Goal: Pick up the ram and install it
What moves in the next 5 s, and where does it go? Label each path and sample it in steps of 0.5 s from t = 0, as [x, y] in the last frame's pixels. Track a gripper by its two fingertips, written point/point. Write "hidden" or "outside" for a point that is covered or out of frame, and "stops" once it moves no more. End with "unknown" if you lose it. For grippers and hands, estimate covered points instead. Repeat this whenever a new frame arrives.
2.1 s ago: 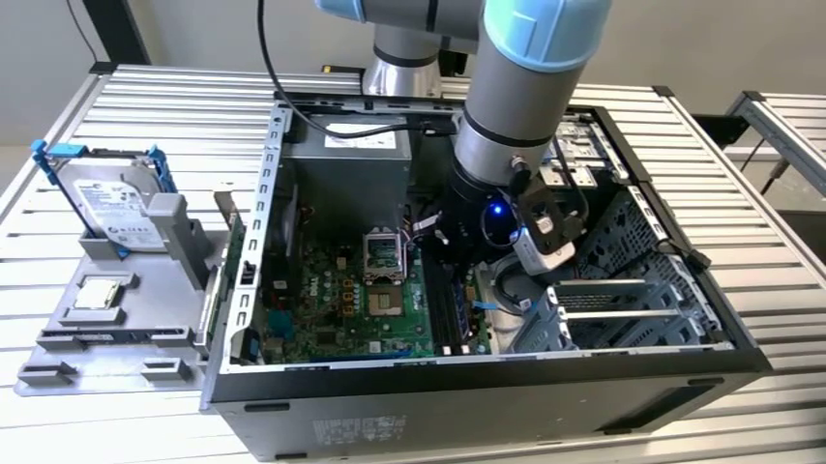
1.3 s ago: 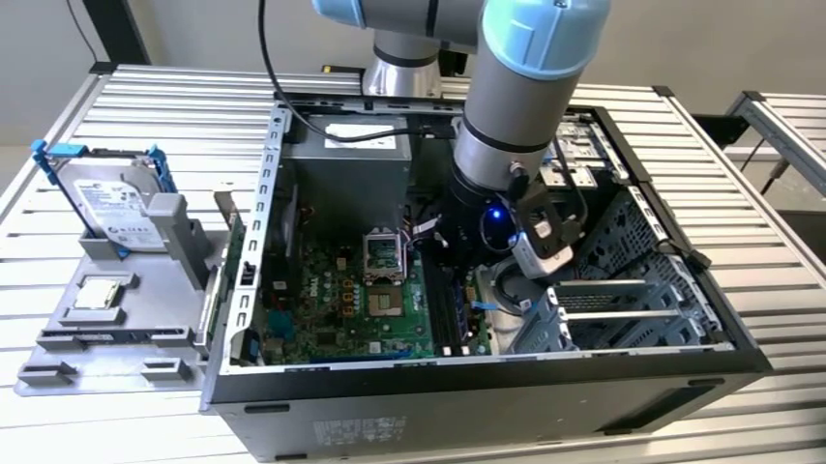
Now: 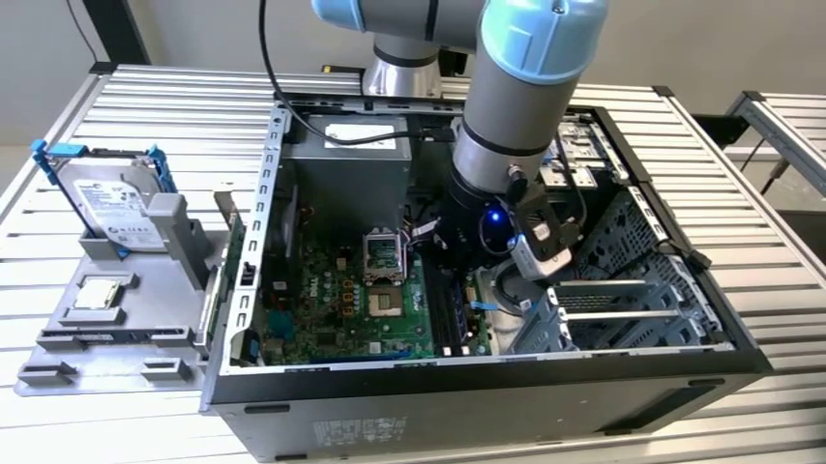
robot gripper: [450, 289]/[463, 289] [449, 286]/[467, 286] [454, 273]/[472, 273] [457, 267]/[475, 267] stops

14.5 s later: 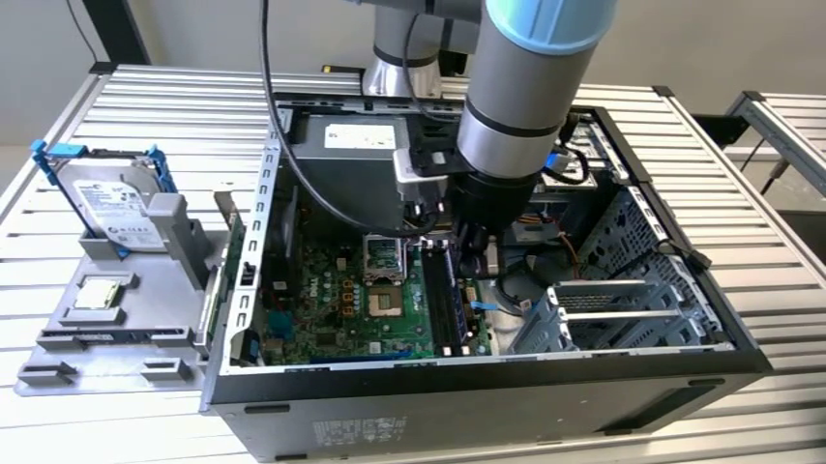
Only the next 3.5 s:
robot gripper: [465, 280]/[461, 275] [461, 285]/[458, 280] [460, 288]/[456, 282] [461, 285]/[457, 280] [466, 271]/[462, 266] [469, 262]/[465, 256] [470, 258]/[466, 253] [471, 255]/[467, 250]

